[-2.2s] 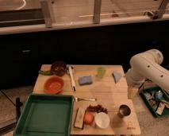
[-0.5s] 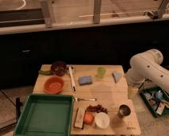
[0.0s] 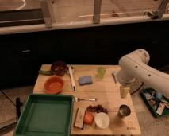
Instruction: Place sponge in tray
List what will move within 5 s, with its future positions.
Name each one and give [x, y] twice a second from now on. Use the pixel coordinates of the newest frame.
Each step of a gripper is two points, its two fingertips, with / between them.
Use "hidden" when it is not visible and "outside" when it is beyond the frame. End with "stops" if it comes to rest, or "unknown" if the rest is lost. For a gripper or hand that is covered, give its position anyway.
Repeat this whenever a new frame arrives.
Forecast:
robot's right gripper: [121, 95]/[115, 76] [117, 94]/[111, 76] [113, 94]/[106, 76] [107, 94]/[100, 77] [101, 94]/[93, 78] [97, 93]/[88, 78] [94, 93]/[86, 78] [91, 93]/[83, 78] [89, 93]/[80, 79] [86, 93]/[78, 79] [85, 93]/[77, 79]

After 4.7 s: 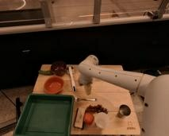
blue sponge: [86, 80] [86, 80] [86, 80] [86, 80] [86, 80] [86, 80] [86, 80] [84, 81] [82, 83] [80, 84] [78, 85]
robot's right gripper: [86, 93]/[78, 79] [85, 93]/[76, 79] [84, 93]/[75, 80] [83, 92]/[75, 81] [84, 92]/[76, 80] [90, 87]/[82, 73] [89, 85]/[82, 73] [88, 86]/[82, 74] [87, 84]/[82, 76] [86, 82]/[83, 77] [84, 76]/[84, 75]

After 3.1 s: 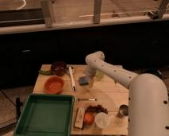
blue sponge: [86, 80] [84, 82] [82, 83] [80, 84] [78, 86] [76, 87] [74, 88] [72, 90] [70, 91] [68, 92] [66, 93]
robot's right gripper: [88, 85]/[82, 73] [88, 86]/[82, 74] [87, 84]/[82, 76] [85, 80]/[83, 76] [84, 76]/[83, 75] [82, 76]/[82, 75] [80, 77]/[79, 76] [76, 80]/[74, 79] [72, 83]/[70, 82] [69, 86]/[68, 85] [66, 90]/[65, 89]

